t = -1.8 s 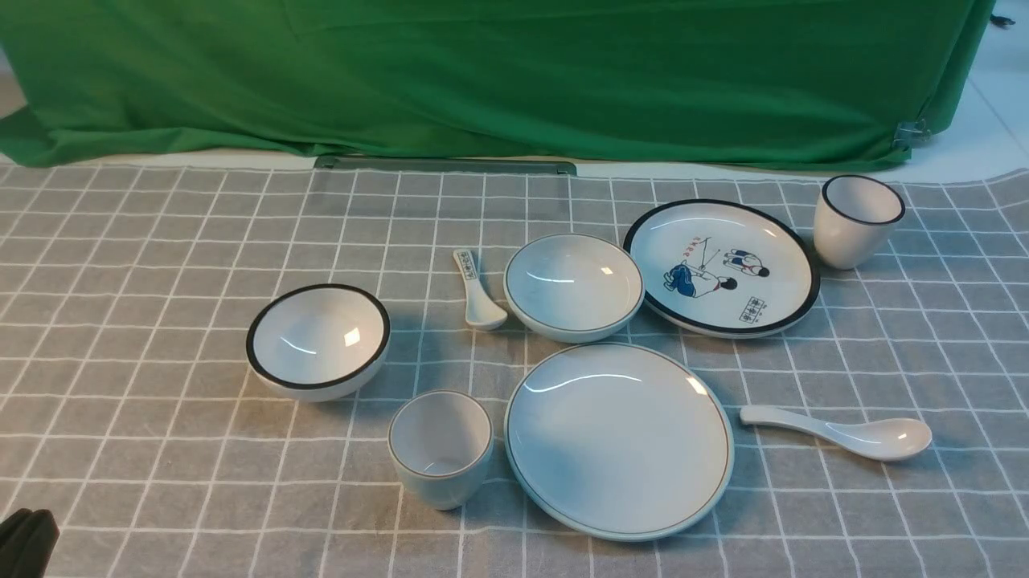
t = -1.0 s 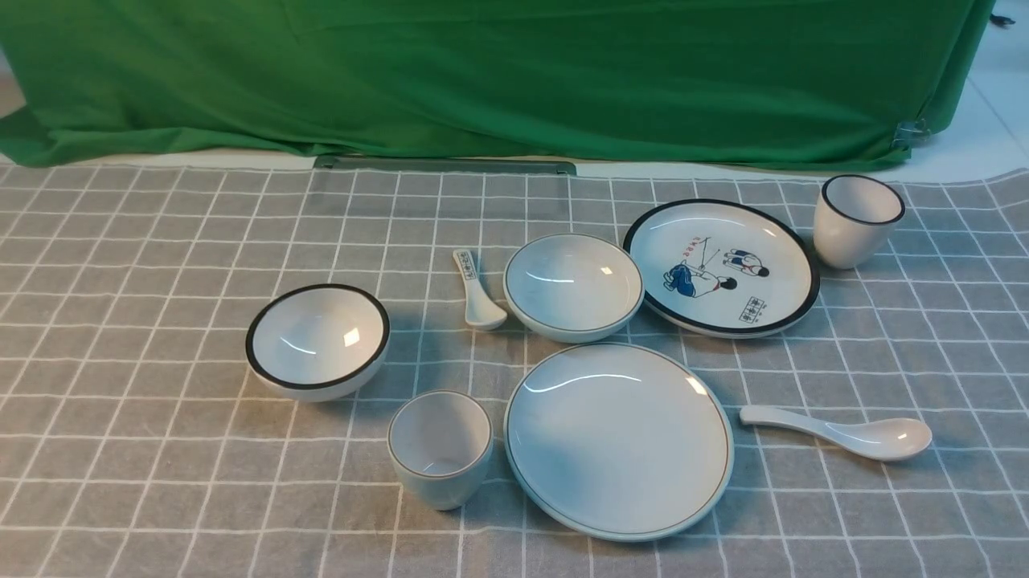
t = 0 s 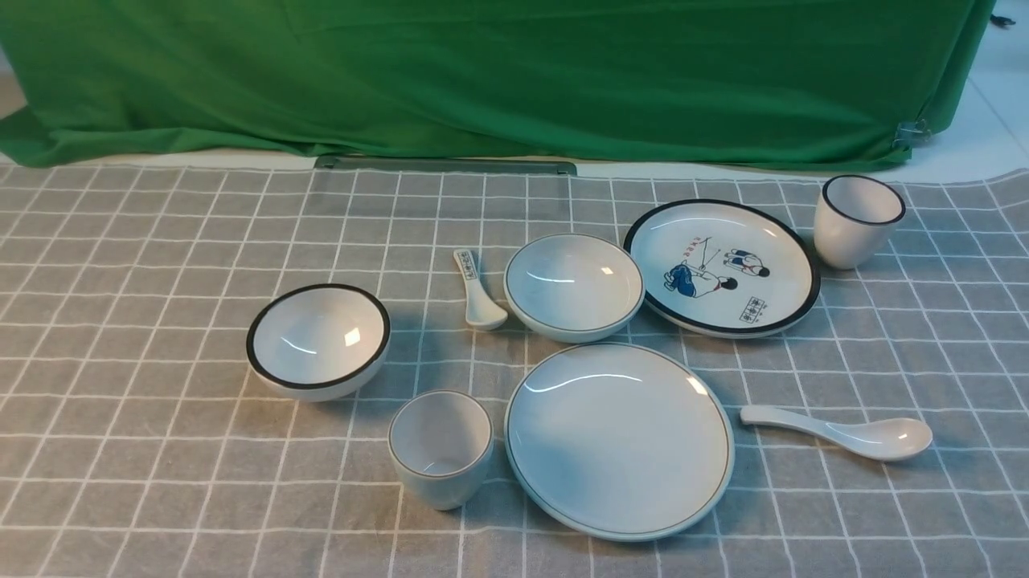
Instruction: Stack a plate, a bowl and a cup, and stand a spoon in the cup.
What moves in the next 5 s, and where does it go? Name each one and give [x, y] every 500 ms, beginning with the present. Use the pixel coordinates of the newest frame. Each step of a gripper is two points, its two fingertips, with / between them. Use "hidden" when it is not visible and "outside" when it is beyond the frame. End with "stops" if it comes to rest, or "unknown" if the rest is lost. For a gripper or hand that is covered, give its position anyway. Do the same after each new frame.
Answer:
white bowl with thin rim: [572, 287] [572, 287] [572, 287] [572, 287] [572, 287] [578, 286] [585, 200] [625, 361] [626, 408] stops
robot's left gripper: outside [320, 251]/[320, 251] [473, 192]/[473, 192] [499, 199]/[505, 201] [500, 209]/[542, 222] [517, 239]/[530, 242] [503, 138]/[506, 138] [558, 319]/[561, 320] [560, 343]/[563, 344] [555, 346]/[567, 350] [458, 286]/[469, 292]

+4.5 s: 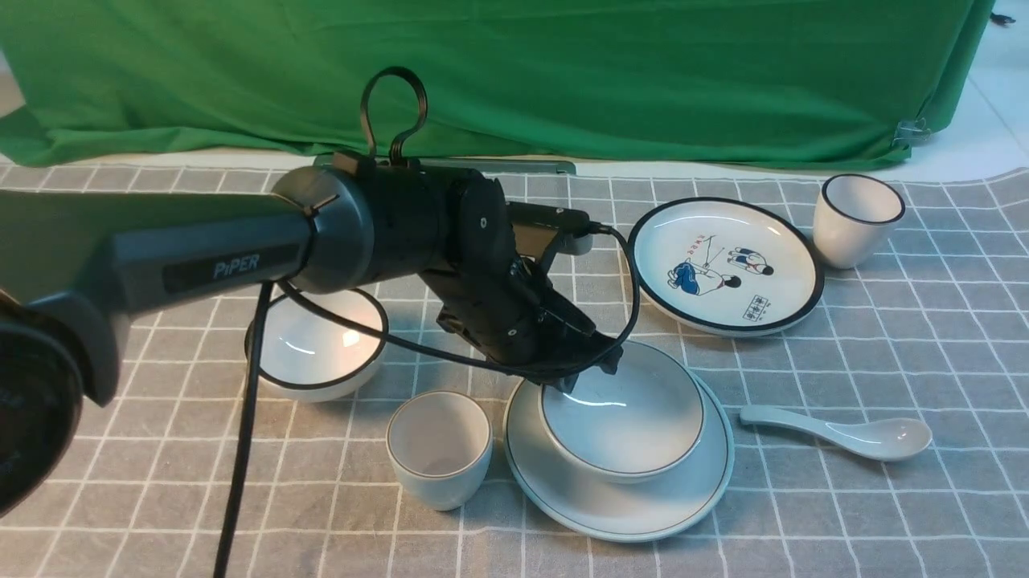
white cup with thin rim: [441, 448] [441, 448] [441, 448] [442, 449] [516, 370] [580, 363] [600, 392] [611, 388] stops
robot's left gripper: [555, 346]/[567, 350] [458, 286]/[469, 292] [371, 316]/[385, 320] [375, 389]/[428, 406] [451, 268]/[455, 268] [554, 335]/[557, 336] [549, 334]/[562, 339] [565, 265]/[600, 279] [525, 154]/[527, 154] [474, 273]/[475, 273] [419, 270]/[420, 271]
robot's right gripper: outside outside outside outside [1027, 521]/outside [1027, 521]/outside [1026, 521]/outside [1024, 517]/outside [982, 474]/[1001, 465] [872, 391]/[911, 368] [778, 420]/[823, 375]

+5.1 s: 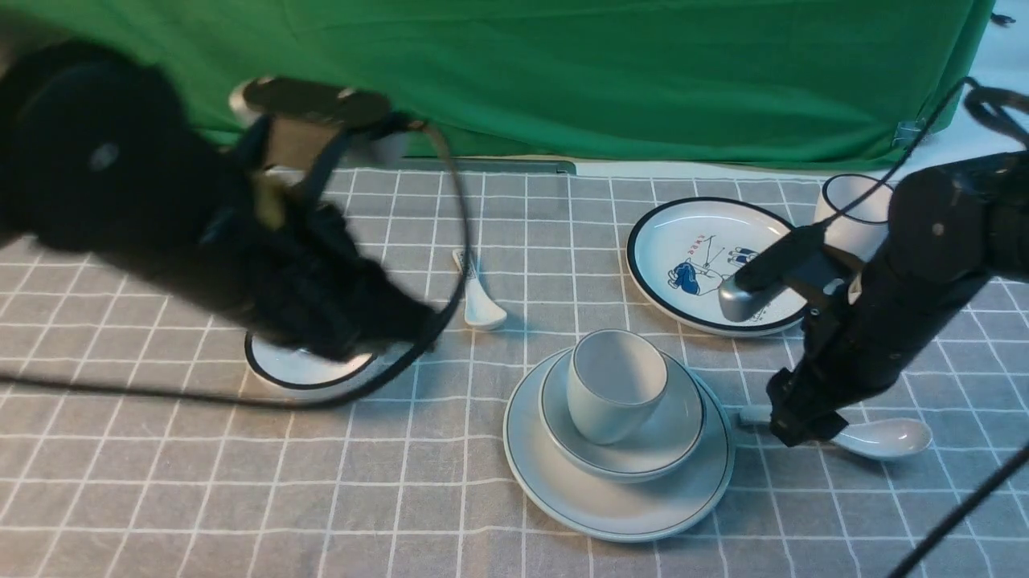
large plain white spoon: [846, 433] [846, 433] [849, 366] [648, 270] [614, 320] [613, 340] stops
robot's left gripper: [370, 286]/[371, 286] [150, 302]/[152, 302] [79, 290]/[81, 290] [81, 283]/[83, 284] [81, 283]/[83, 283] [81, 283]/[83, 283] [71, 296]/[73, 296] outside outside outside outside
robot's right gripper: [766, 409]/[810, 365] [752, 421]/[783, 390] [777, 286]/[795, 277] [629, 187]/[650, 177] [585, 259]/[604, 250] [575, 278]/[606, 262] [651, 308]/[668, 298] outside outside outside outside

